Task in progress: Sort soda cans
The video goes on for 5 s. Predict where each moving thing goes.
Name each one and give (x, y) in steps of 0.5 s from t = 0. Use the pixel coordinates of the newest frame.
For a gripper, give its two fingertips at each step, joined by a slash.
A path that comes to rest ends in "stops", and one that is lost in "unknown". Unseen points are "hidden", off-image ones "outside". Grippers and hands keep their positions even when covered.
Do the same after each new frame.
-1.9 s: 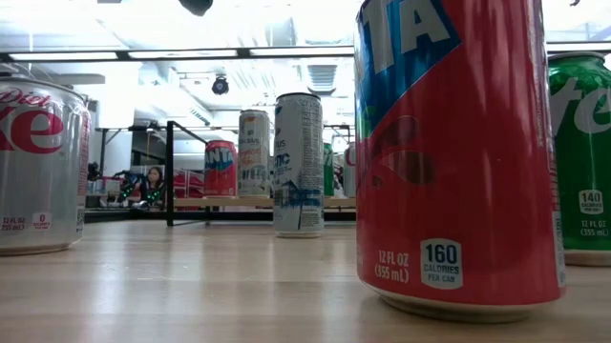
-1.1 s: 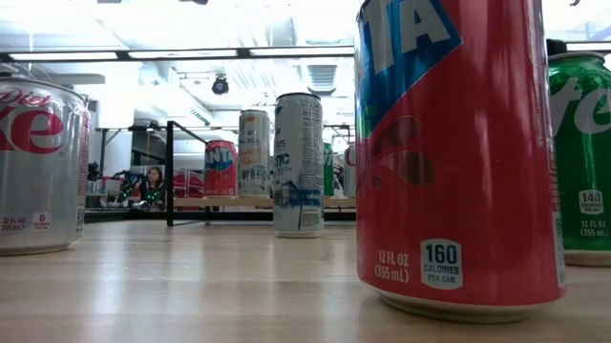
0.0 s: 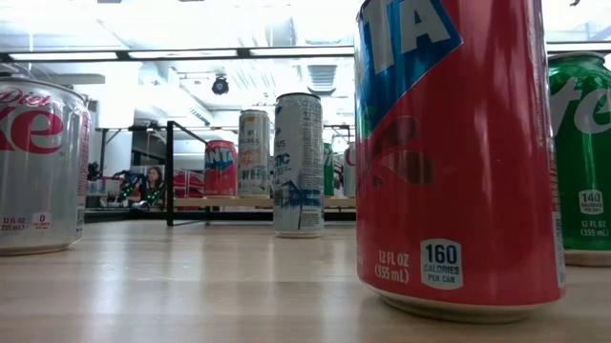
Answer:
robot's right gripper: (497, 125)/(502, 125) (488, 124)/(518, 126) (487, 146)/(521, 145) (496, 162)/(530, 159) (498, 178)/(534, 174) (502, 181)/(530, 178) (490, 145)/(516, 144) (460, 86)/(485, 94) (433, 83)/(446, 92) (410, 101)/(407, 108) (376, 107)/(376, 112)

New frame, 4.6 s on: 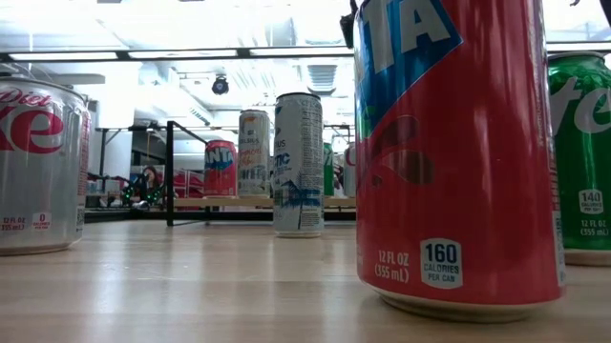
silver Diet Coke can: hidden (368, 126) (367, 138) (365, 150) (363, 155) (362, 161) stops
robot's right gripper: (401, 102)/(398, 109) (373, 111)/(373, 116) (373, 132)/(374, 133) (368, 142)/(368, 142) (365, 147)/(366, 146) (364, 153)/(365, 152) (364, 157)/(365, 155) (364, 157)/(366, 155) (357, 141)/(360, 138) (354, 73)/(358, 77) (368, 12)/(369, 21)

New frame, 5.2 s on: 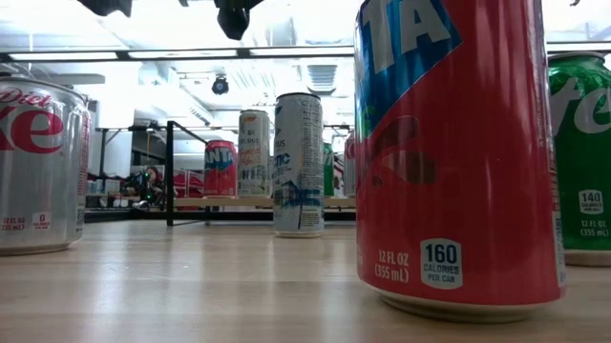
robot's left gripper: outside outside outside outside outside stops
robot's right gripper: (374, 21)/(375, 30) (364, 41)/(367, 49) (360, 43)/(361, 46) (363, 83)/(364, 83) (357, 118)/(357, 118) (357, 124)/(357, 124) (360, 127)/(360, 127) (351, 120)/(351, 120) (368, 134)/(368, 134) (366, 124)/(366, 124) (350, 117)/(350, 117)

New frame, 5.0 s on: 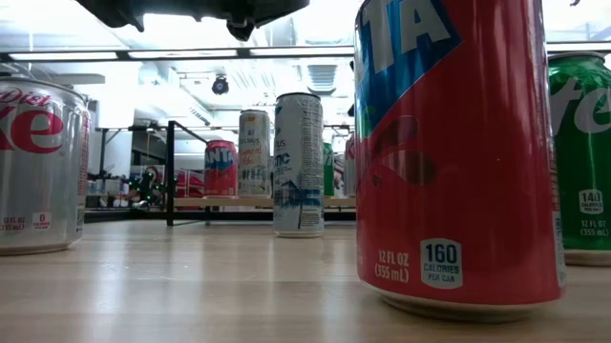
robot's right gripper: (350, 117)/(350, 117) (353, 133)/(353, 133) (358, 127)/(358, 127) (371, 128)/(371, 128) (377, 133)/(377, 133) (375, 126)/(375, 126) (363, 126)/(363, 126) (360, 132)/(360, 132) (362, 129)/(362, 129) (368, 127)/(368, 127) (371, 128)/(371, 128)

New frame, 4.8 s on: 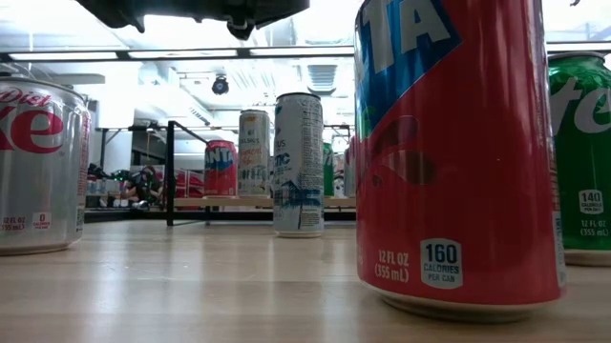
robot's left gripper: (310, 3)/(310, 3) (310, 3)/(310, 3) (310, 2)/(310, 2) (310, 3)/(310, 3) (310, 5)/(310, 5) (311, 2)/(311, 2) (358, 58)/(358, 58) (376, 96)/(376, 96) (368, 111)/(368, 111) (369, 118)/(369, 118) (367, 122)/(367, 122)
robot's right gripper: (371, 129)/(371, 129) (369, 115)/(370, 115) (365, 132)/(365, 132) (367, 131)/(368, 131) (369, 130)/(369, 130) (373, 97)/(374, 97) (400, 43)/(400, 43) (403, 47)/(403, 47) (403, 48)/(403, 48) (403, 51)/(403, 51) (404, 58)/(404, 58)

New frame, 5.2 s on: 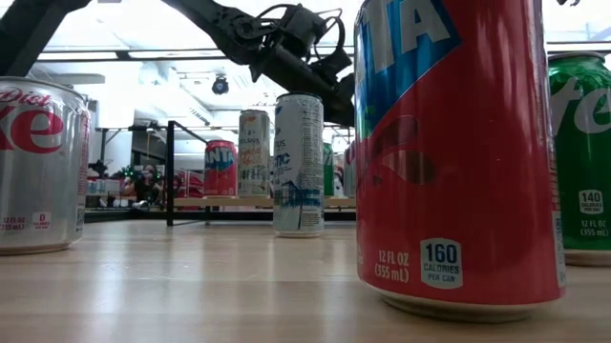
robot's left gripper: (364, 125)/(364, 125) (357, 129)/(357, 129) (361, 122)/(361, 122) (369, 131)/(369, 131) (364, 133)/(364, 133) (356, 103)/(356, 103) (345, 87)/(345, 87) (337, 70)/(337, 70) (332, 49)/(332, 49) stops
robot's right gripper: (404, 59)/(404, 59) (403, 56)/(403, 56) (403, 56)/(403, 56) (403, 60)/(403, 60) (403, 60)/(403, 60) (380, 84)/(380, 84) (371, 109)/(371, 109) (377, 124)/(377, 124) (375, 139)/(375, 139) (377, 131)/(377, 131) (356, 122)/(356, 122)

